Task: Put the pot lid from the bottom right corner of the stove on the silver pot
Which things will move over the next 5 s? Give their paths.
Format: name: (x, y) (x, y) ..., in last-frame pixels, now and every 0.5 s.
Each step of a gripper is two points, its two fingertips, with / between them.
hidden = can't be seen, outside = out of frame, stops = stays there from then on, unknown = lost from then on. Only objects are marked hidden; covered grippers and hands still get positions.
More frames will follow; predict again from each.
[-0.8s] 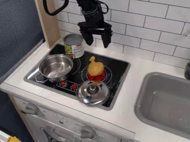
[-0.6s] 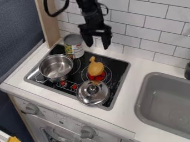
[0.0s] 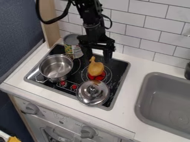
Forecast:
silver pot lid: (93, 93) (93, 93) (93, 93) (94, 93) (96, 92) (101, 87) (106, 83) (93, 71) (69, 60) (60, 59) (59, 61)
black robot gripper: (89, 60)/(107, 63) (89, 78)/(110, 82) (89, 87)/(110, 91) (89, 91)/(105, 93) (91, 90)/(99, 91) (98, 85)/(104, 86) (104, 81)/(110, 81) (90, 70)/(97, 70) (66, 59)/(73, 58) (57, 58)/(63, 57) (56, 61)/(62, 60)

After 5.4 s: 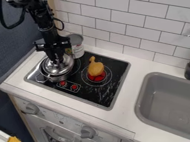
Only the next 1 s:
silver pot lid: (58, 63) (55, 66) (53, 67)
black robot gripper: (55, 63)/(61, 62) (51, 65)/(63, 63) (50, 60)/(68, 56)

